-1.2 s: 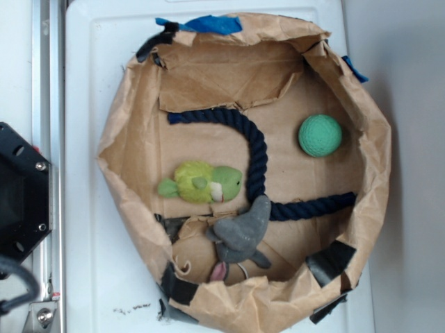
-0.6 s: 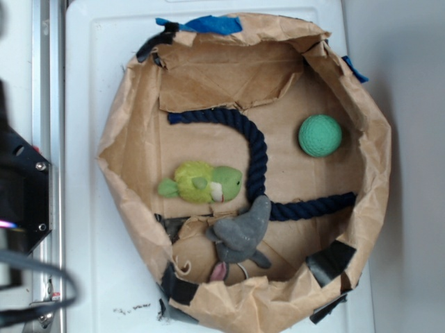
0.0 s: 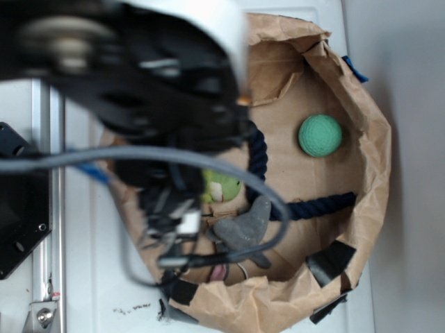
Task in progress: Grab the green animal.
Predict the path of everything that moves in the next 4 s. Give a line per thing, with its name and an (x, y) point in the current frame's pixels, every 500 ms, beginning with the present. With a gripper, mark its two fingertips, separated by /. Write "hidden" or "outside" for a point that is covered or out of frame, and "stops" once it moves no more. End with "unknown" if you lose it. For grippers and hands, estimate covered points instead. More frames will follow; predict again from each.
green plush animal: (202, 182) (202, 182) (202, 182) (202, 184) (206, 192) (211, 190) (213, 184) (212, 177) (216, 160)
green ball: (320, 135) (320, 135) (320, 135) (317, 136) (304, 137) (303, 142) (304, 145) (302, 143) (315, 138)
robot's right gripper: (189, 132)/(185, 222) (198, 112)/(179, 180) (205, 115)/(187, 179) (210, 129)/(197, 189) (211, 155)/(200, 212) (218, 159)/(207, 214) (207, 173)/(198, 213) (201, 173)/(195, 205) (205, 123)/(207, 163)

